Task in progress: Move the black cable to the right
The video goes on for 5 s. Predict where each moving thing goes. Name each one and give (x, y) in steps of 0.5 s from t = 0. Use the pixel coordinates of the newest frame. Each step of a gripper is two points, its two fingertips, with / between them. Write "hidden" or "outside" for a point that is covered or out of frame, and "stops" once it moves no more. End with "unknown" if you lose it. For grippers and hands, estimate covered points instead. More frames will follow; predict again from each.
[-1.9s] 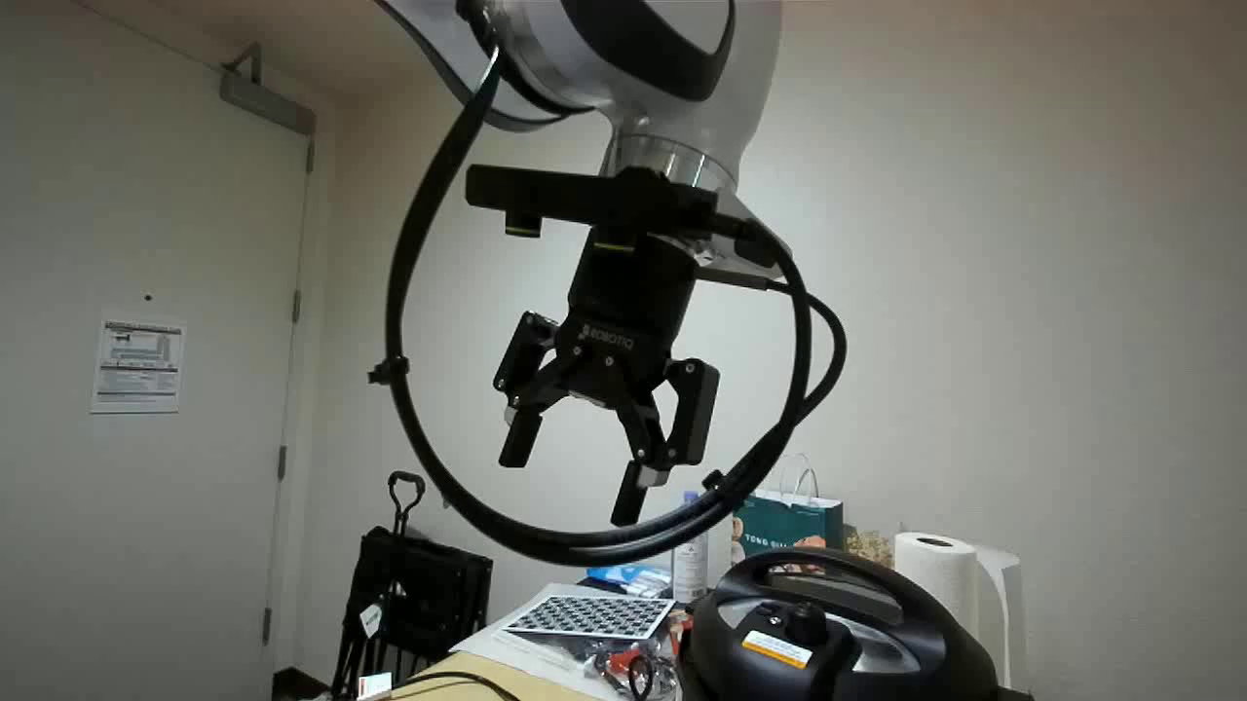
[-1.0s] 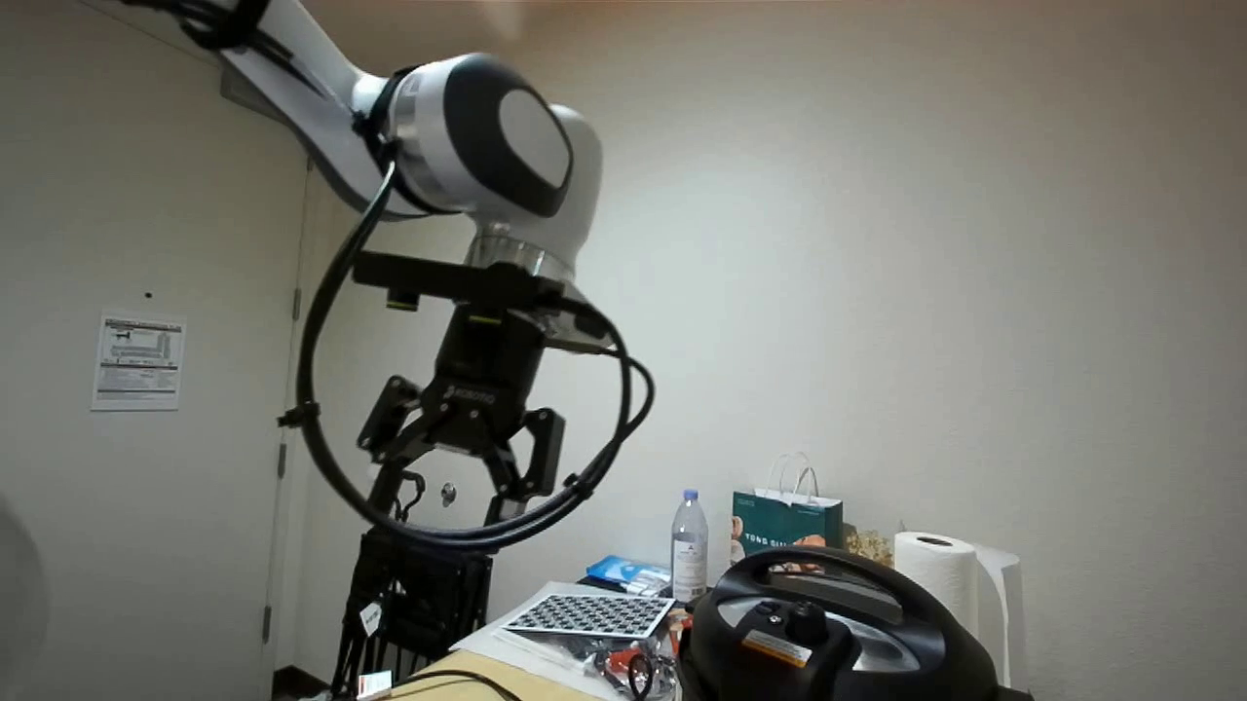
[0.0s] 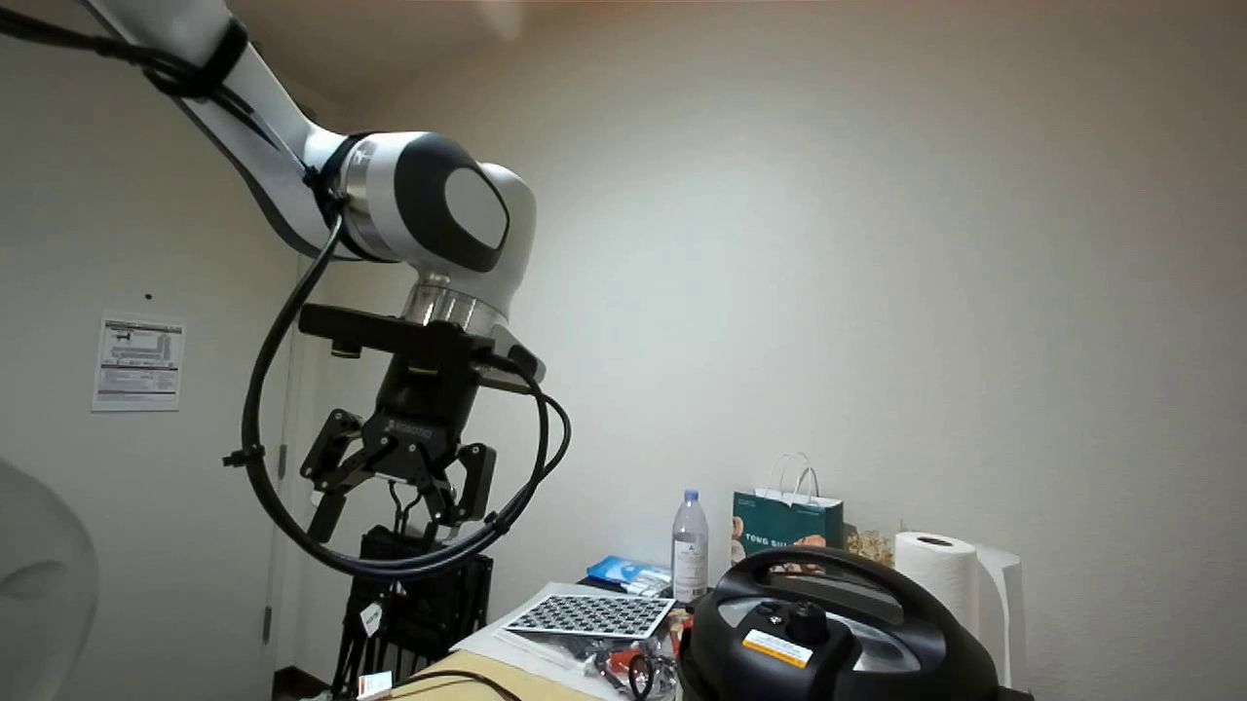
gripper: (419, 575)/(322, 548) (356, 599)/(258, 583) (357, 595)/(263, 580) (352, 593)/(272, 596) (355, 591)/(277, 598) (381, 583)/(311, 597) (393, 589)/(329, 606) (399, 594)/(349, 601) (401, 598)/(354, 604) (388, 641)/(351, 637) (389, 647)/(353, 642)

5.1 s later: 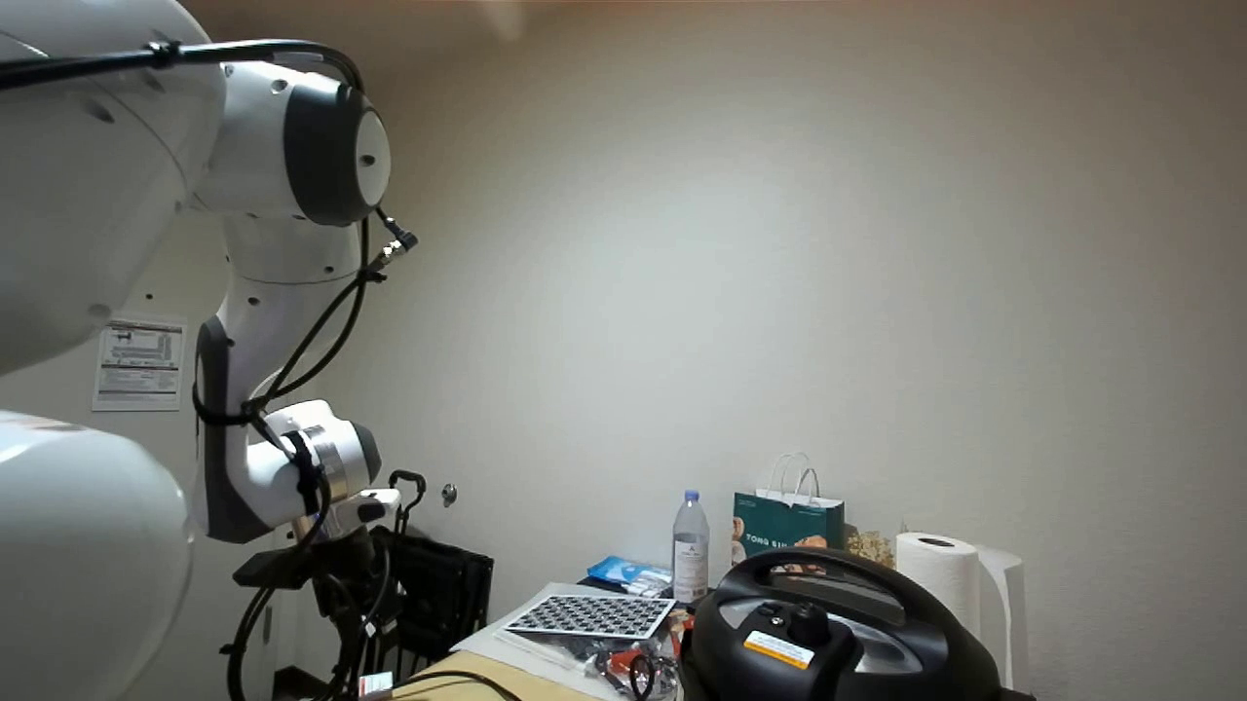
black cable: (499, 687) (499, 687) (499, 687) (503, 688) (507, 689) (509, 689) (513, 688) (517, 688) (523, 687) (532, 687) (567, 680)
gripper: (390, 647)/(353, 642) (401, 670)/(366, 664) (402, 676)/(368, 670) (411, 697)/(384, 688) outside/(389, 693) (403, 699)/(381, 689) outside/(402, 695) outside/(415, 697) (427, 698)/(421, 696) (449, 693)/(442, 692) (519, 692)/(512, 693)

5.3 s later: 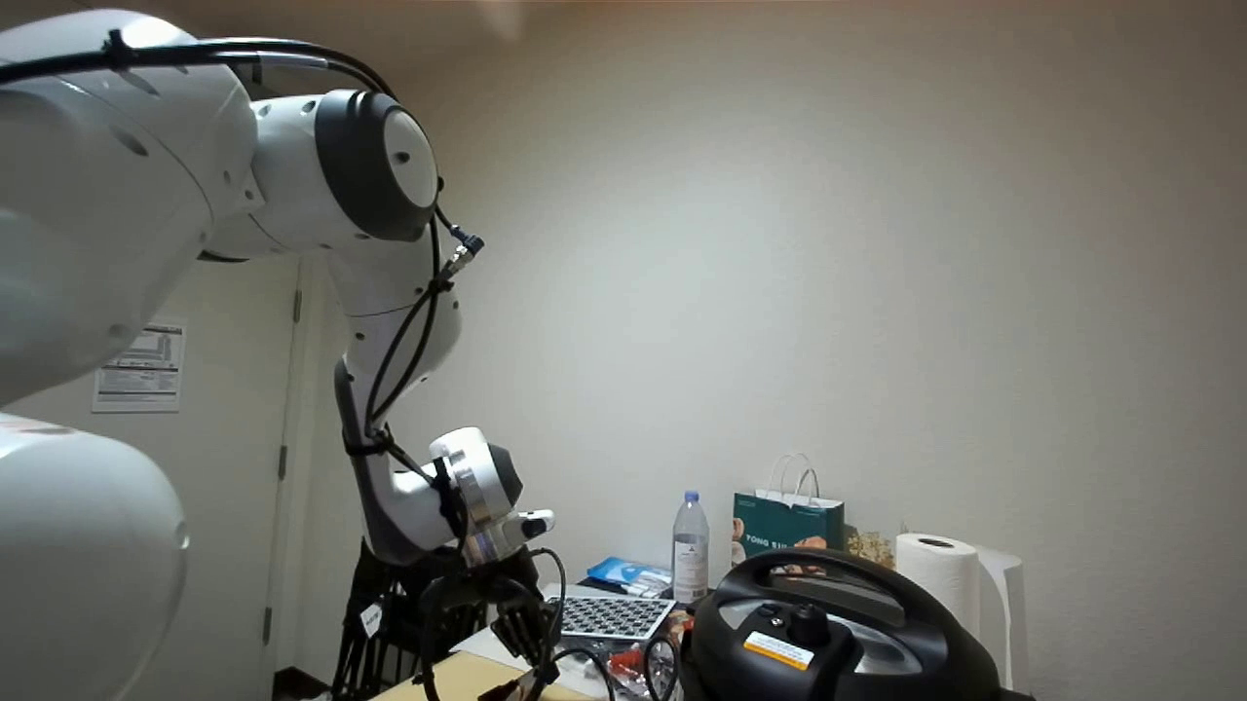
black cable: (594, 674) (615, 673) (662, 658) (672, 669) (679, 683) (677, 687) (674, 688) (670, 689) (667, 686) stops
gripper: (554, 679)/(547, 680) (588, 681)/(580, 683) (681, 665)/(674, 669) (677, 679)/(670, 682) outside outside outside outside outside (666, 684)/(660, 689) (637, 662)/(631, 665)

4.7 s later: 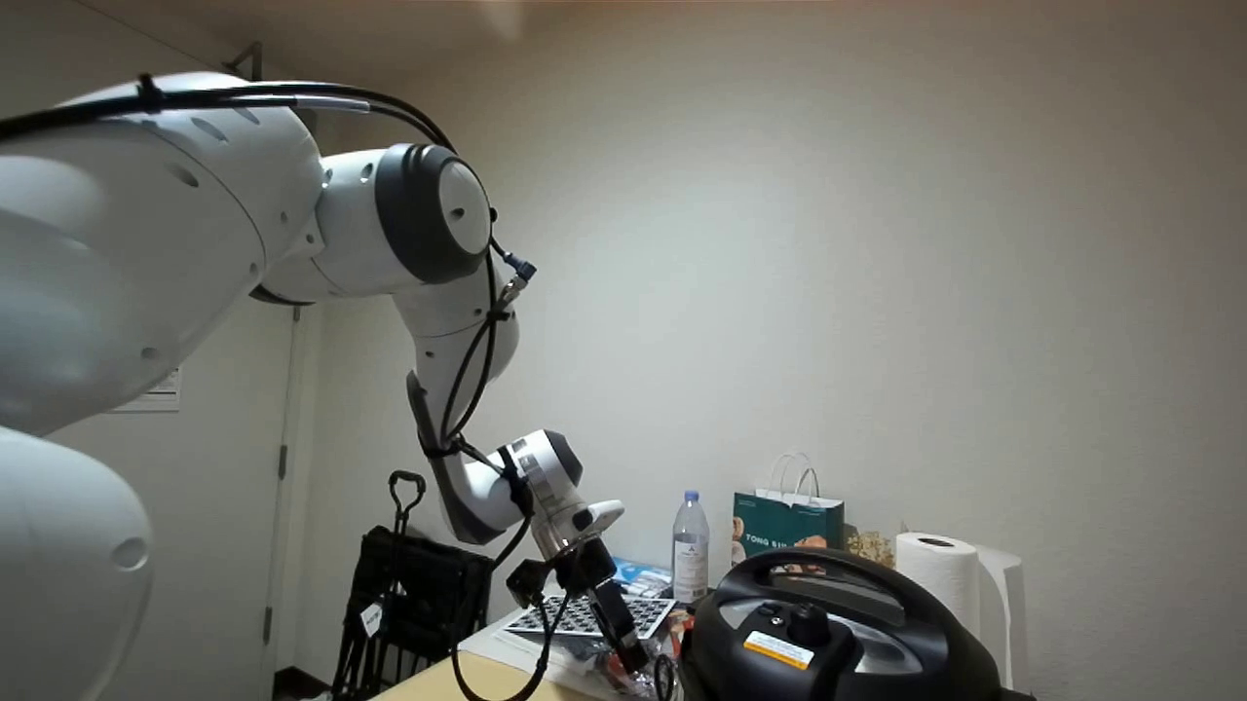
gripper: (643, 666)/(637, 670) (636, 683)/(637, 679) outside/(643, 694) (631, 690)/(645, 668) (650, 676)/(669, 654) (680, 699)/(696, 676) outside outside outside outside outside

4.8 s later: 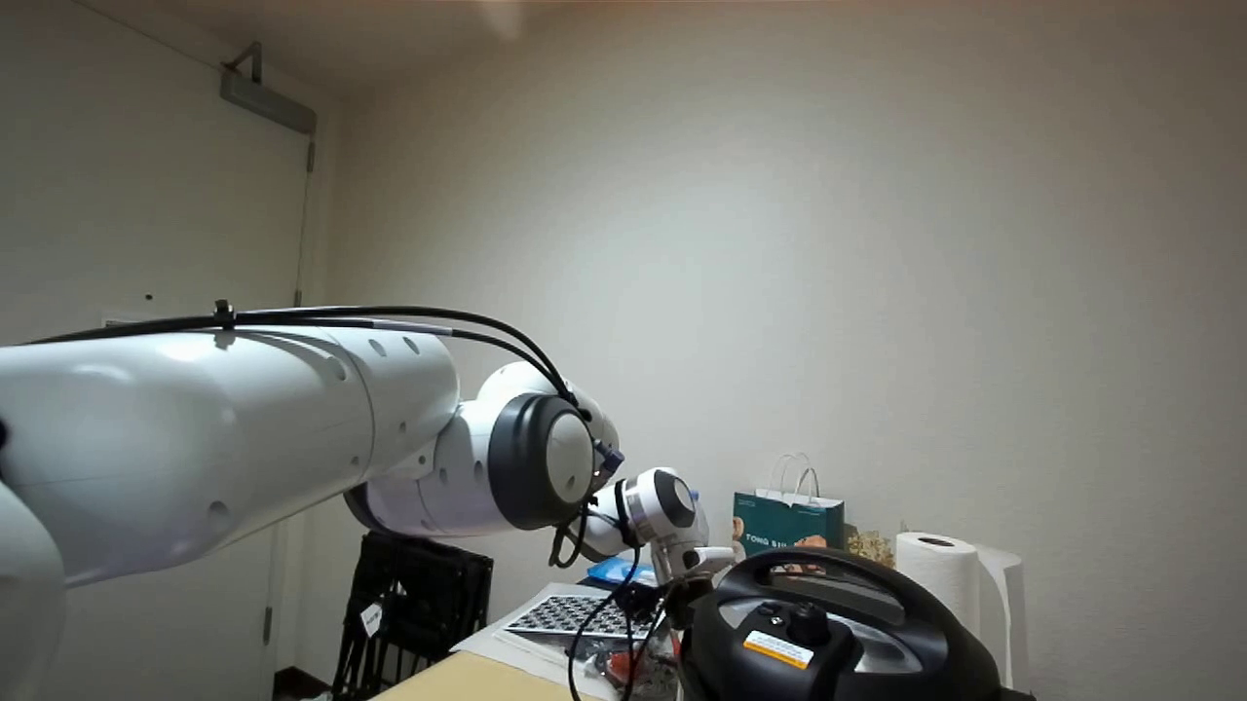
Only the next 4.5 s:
gripper: outside outside outside (728, 655)/(720, 674) (709, 672)/(707, 699) (683, 687)/outside (644, 685)/outside (609, 650)/(590, 671) (617, 620)/(602, 636) (606, 594)/(591, 606)

